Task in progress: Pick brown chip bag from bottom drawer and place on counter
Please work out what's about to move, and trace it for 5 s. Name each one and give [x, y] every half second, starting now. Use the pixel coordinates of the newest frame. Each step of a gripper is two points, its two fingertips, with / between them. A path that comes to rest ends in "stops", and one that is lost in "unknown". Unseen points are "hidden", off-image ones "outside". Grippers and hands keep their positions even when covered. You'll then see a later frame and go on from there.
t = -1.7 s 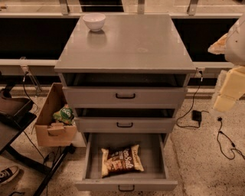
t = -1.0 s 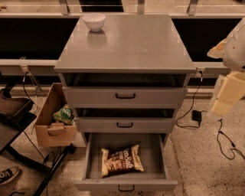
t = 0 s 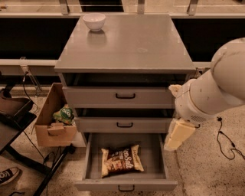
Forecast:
robot gripper with yellow fingers: [168, 149]/[170, 87] [163, 153]/[165, 94] [158, 157]/[160, 104] [153, 160]/[155, 114] [154, 161]/[156, 120] [154, 161]/[157, 122] [149, 159]/[152, 124] [144, 162]/[147, 131] [143, 167]/[146, 137] [139, 171]/[143, 142] [130, 173]/[135, 146]

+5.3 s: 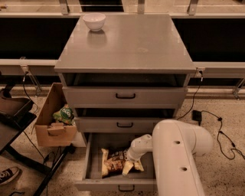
brown chip bag: [121, 161] [120, 161] [119, 162] [119, 161] [119, 160] [126, 154] [133, 148] [135, 154] [139, 164] [148, 166] [160, 155]
robot gripper with yellow fingers: [124, 174]/[129, 149] [118, 175]/[124, 150] [116, 170]/[120, 155] [116, 168]/[119, 160] [117, 167]/[119, 161] [124, 157]/[126, 153] [131, 152]/[132, 147] [133, 157]/[134, 152] [136, 168]/[138, 162] [145, 170]/[147, 164] [155, 160]/[157, 153]

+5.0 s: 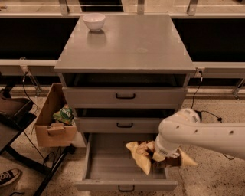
brown chip bag: [160, 155] [174, 128] [178, 119] [185, 105] [195, 77] [200, 48] [202, 22] [191, 22] [175, 36] [171, 41] [172, 41]
robot gripper with yellow fingers: [155, 160]/[157, 153] [168, 132]/[170, 125] [172, 123]/[173, 116] [178, 110]/[179, 102] [188, 82]/[189, 74] [192, 55]/[193, 47] [194, 29]/[195, 22] [183, 28]/[185, 21] [171, 41]/[172, 34] [168, 46]/[169, 39] [169, 46]/[170, 39]

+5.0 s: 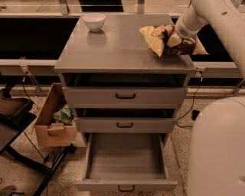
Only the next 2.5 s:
robot gripper with yellow fingers: [169, 46]/[170, 39] [166, 53]/[172, 31] [165, 54]/[175, 26] [175, 43]/[185, 18] [200, 16]/[209, 0] outside

